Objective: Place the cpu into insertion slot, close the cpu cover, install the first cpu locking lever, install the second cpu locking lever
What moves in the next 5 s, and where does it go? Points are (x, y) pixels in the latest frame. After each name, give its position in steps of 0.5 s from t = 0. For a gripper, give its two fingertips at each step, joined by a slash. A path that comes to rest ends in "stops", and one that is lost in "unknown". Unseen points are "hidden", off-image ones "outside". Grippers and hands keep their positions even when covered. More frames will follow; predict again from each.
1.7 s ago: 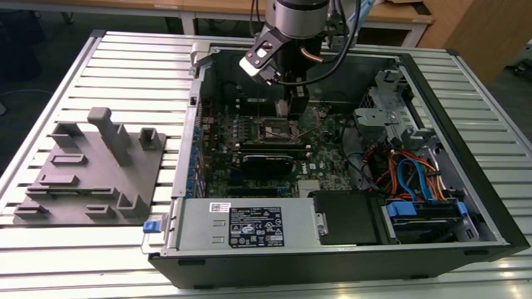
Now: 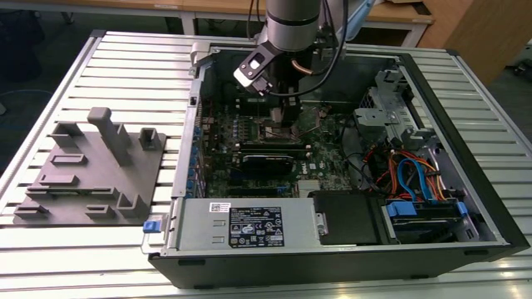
square silver CPU: (283, 115) (282, 118) (282, 119) (282, 119) (282, 119) (282, 120) (281, 121) (280, 123) stops
gripper: (285, 131)/(282, 115) (284, 133)/(281, 118) (283, 134)/(281, 119) (283, 135)/(281, 119) (283, 135)/(281, 119) (283, 136)/(281, 120) (282, 137)/(280, 122) (282, 138)/(280, 123) stops

